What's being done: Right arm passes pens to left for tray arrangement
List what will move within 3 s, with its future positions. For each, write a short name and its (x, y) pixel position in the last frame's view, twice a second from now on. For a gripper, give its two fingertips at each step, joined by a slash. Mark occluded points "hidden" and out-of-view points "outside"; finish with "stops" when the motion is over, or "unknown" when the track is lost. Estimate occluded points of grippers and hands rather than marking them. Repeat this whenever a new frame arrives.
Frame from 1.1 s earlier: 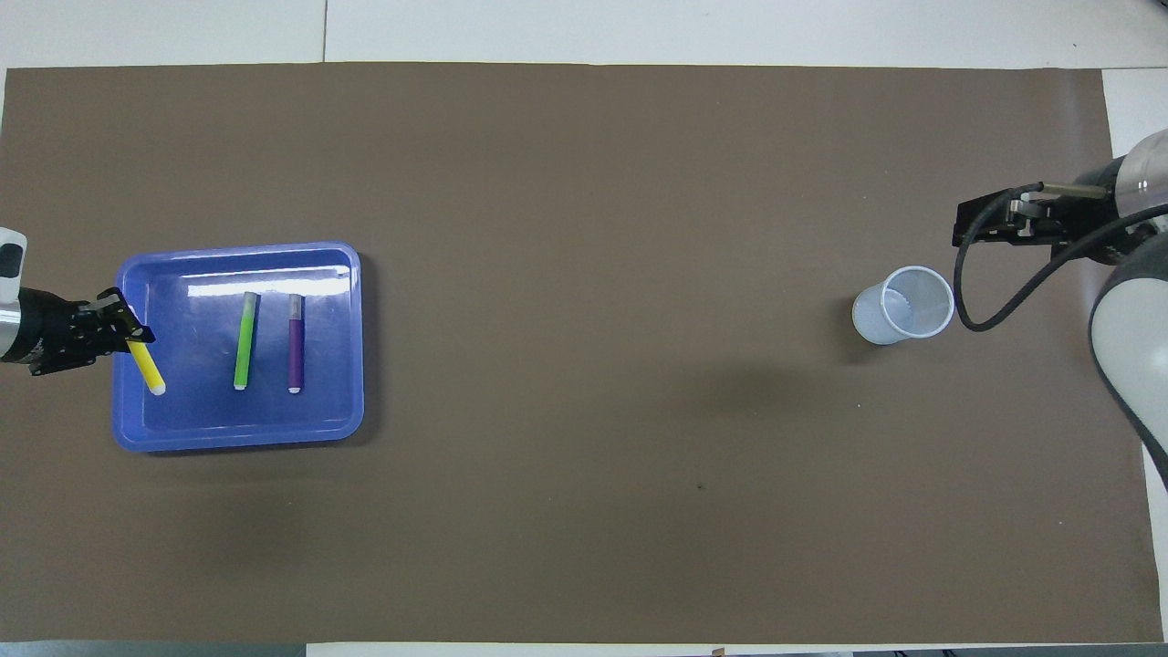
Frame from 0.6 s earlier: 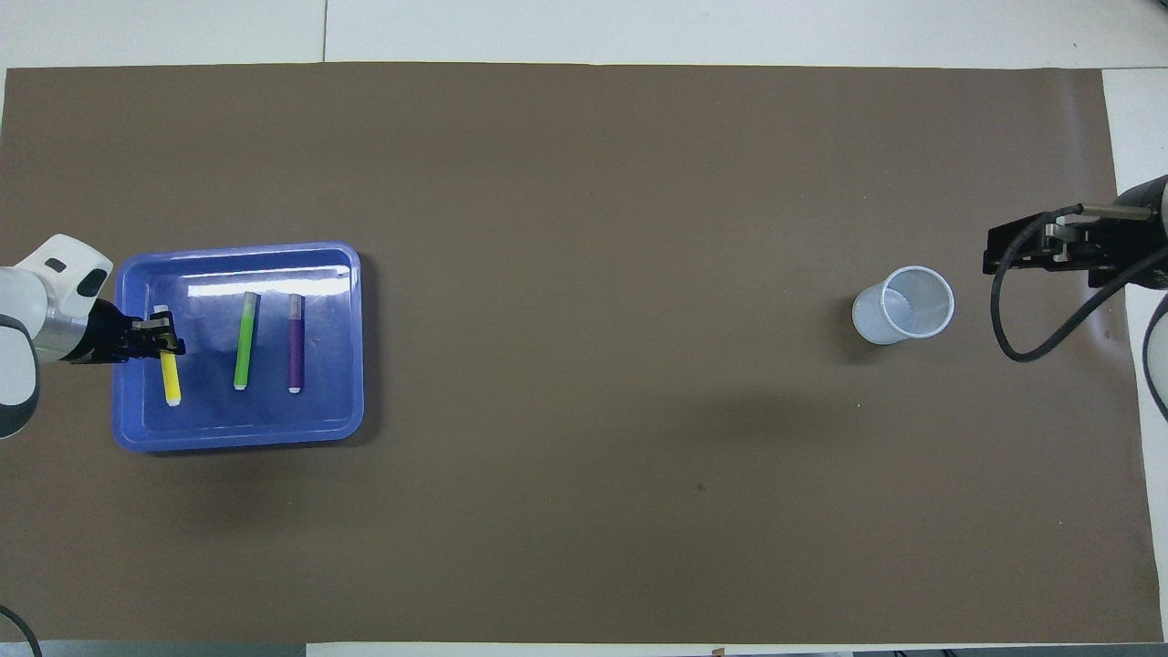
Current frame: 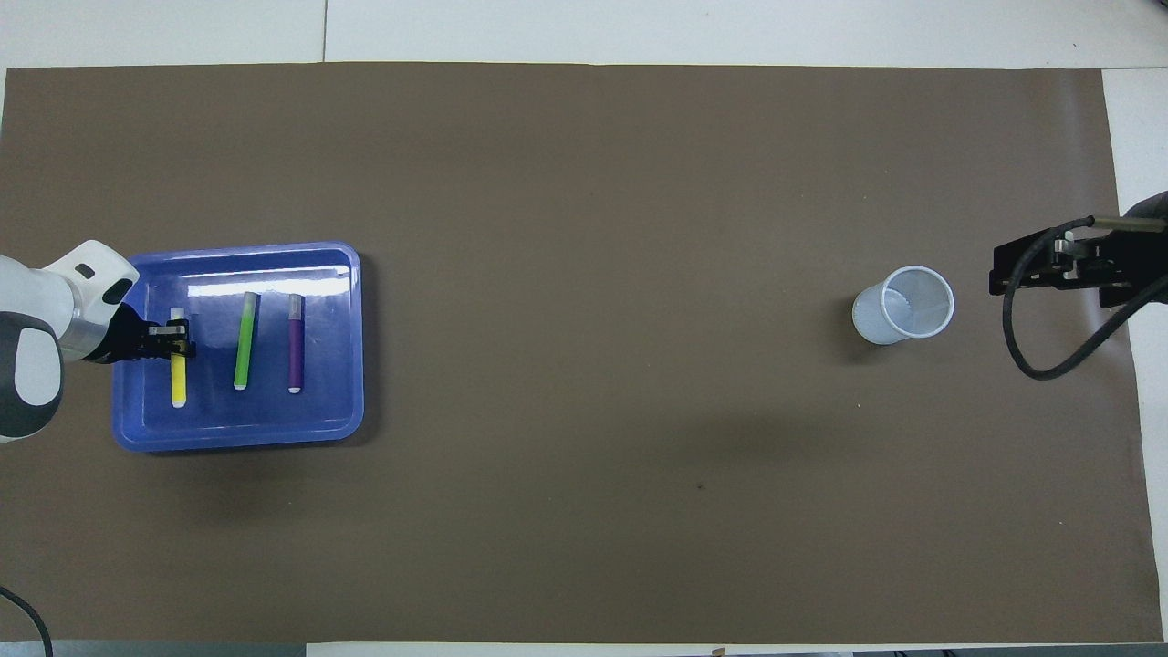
robot's left gripper: (188, 346)/(176, 348) (207, 343)/(149, 353) (197, 333)/(134, 345) (177, 302)/(106, 312) (181, 300)/(99, 308) (134, 348)/(35, 358) (161, 331)/(64, 343)

